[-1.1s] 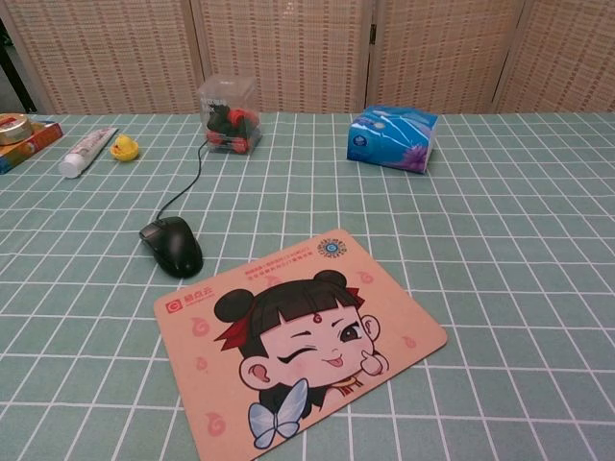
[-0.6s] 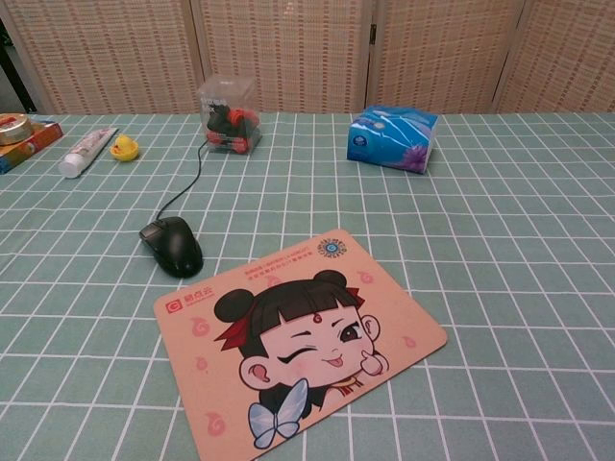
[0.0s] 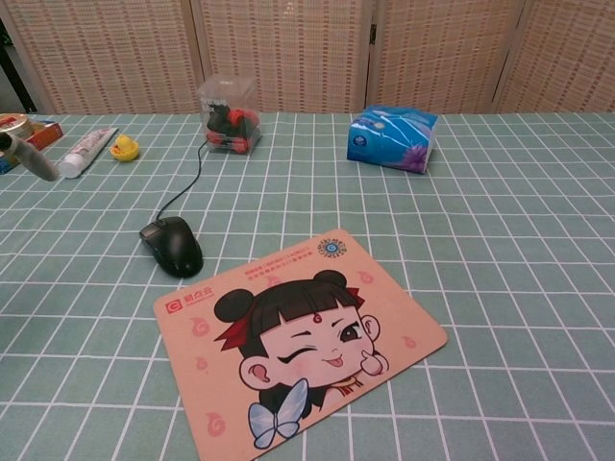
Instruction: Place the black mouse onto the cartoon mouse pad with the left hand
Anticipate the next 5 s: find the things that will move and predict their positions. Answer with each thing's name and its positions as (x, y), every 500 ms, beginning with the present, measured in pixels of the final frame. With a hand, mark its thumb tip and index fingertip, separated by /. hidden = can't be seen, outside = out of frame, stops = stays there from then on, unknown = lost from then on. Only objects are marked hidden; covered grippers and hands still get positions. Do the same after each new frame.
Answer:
black wired mouse: (173, 247) (173, 247) (173, 247) (173, 247) (173, 247) (172, 247) (179, 249) (207, 265) (247, 301) (279, 318) (287, 322)
left robot hand: (0, 252)/(55, 178) (102, 267)/(186, 197) (143, 255)/(222, 202) (140, 259)/(218, 214) (145, 264)/(213, 227) (149, 266)/(202, 236) (159, 268)/(204, 239) (184, 284)/(234, 254) (223, 320)/(277, 290) (254, 337)/(309, 305) (246, 337)/(321, 300)

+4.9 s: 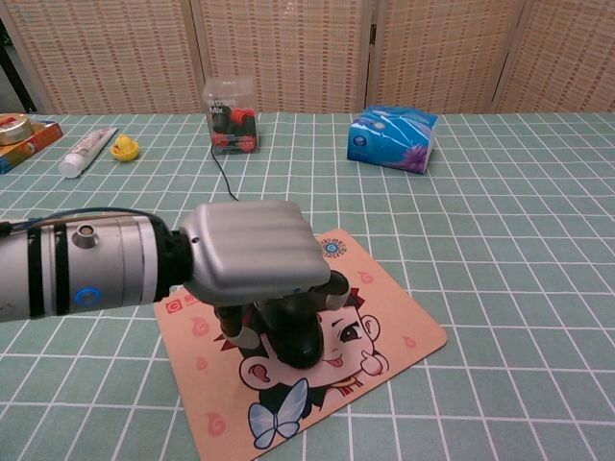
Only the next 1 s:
left robot hand: (257, 343)/(332, 306) (206, 312)/(277, 273) (88, 259)/(159, 195)

